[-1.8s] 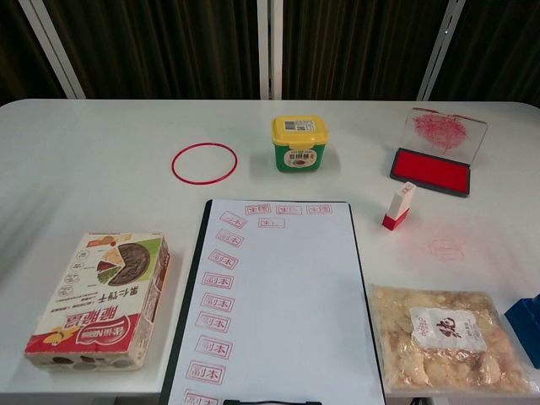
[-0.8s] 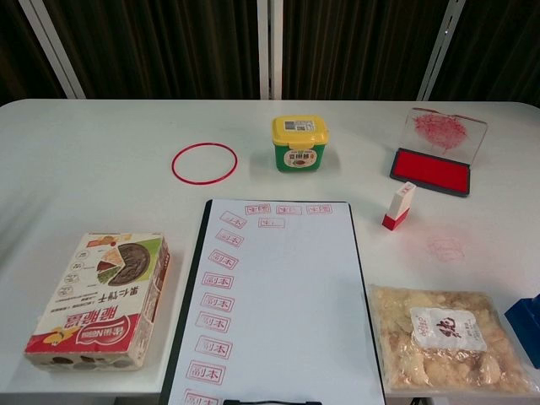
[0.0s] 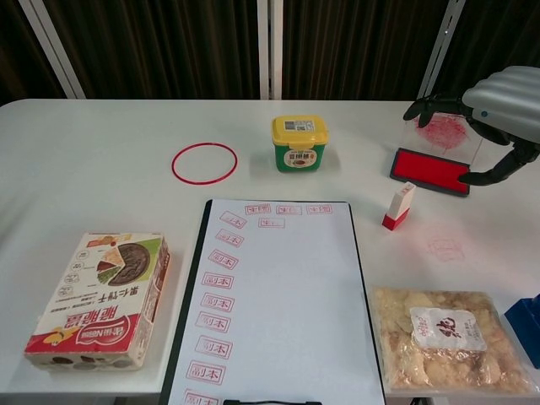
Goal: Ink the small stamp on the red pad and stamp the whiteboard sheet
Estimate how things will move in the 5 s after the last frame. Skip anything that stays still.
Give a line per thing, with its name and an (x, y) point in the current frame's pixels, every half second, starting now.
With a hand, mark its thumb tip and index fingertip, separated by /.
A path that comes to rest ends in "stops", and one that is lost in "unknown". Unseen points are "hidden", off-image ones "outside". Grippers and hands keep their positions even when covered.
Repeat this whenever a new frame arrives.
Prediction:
small white and red stamp: (399, 206) (399, 206) (399, 206) (399, 206) (399, 205) (396, 203) (395, 169) (431, 155) (462, 146) (456, 156) (453, 159)
grey robot hand: (460, 179)/(405, 117) (432, 196)/(392, 157) (417, 203)/(386, 175) (407, 207)/(383, 186) (405, 209)/(386, 193) (402, 205)/(389, 191) (401, 171)/(392, 157) (435, 154)/(428, 141) (463, 143)/(459, 129) (456, 154)/(451, 141) (453, 159)/(448, 145)

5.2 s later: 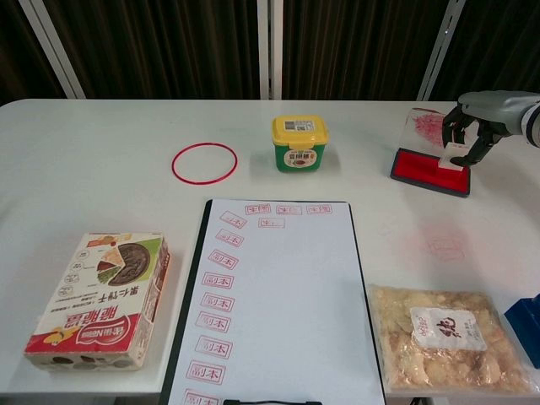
small white and red stamp: (452, 160) (454, 154) (452, 98) (380, 133) (336, 169) (316, 190) (311, 201) (310, 206) stops
grey robot hand: (451, 160)/(447, 147) (453, 154)/(448, 140) (455, 97)/(451, 74) (382, 132)/(374, 114) (337, 169)/(331, 151) (315, 190)/(309, 172) (308, 201)/(303, 183) (308, 207)/(302, 190) (308, 211)/(303, 193) (306, 215)/(300, 197) (304, 209)/(297, 191)

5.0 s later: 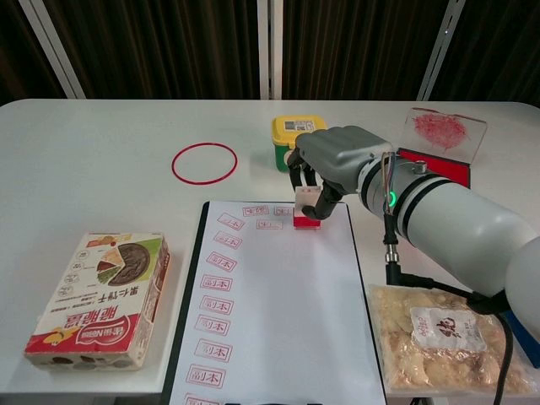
small white and red stamp: (307, 208) (354, 167) (427, 194) (446, 217) (447, 225) (450, 229) (452, 230) stops
grey robot hand: (304, 209)/(297, 191) (352, 169)/(346, 149) (426, 196)/(419, 177) (446, 221)/(439, 203) (447, 228)/(439, 211) (449, 232)/(442, 214) (451, 233)/(444, 215) (453, 234)/(445, 217) (455, 235)/(446, 219) (460, 232)/(440, 212) (497, 230)/(470, 195)

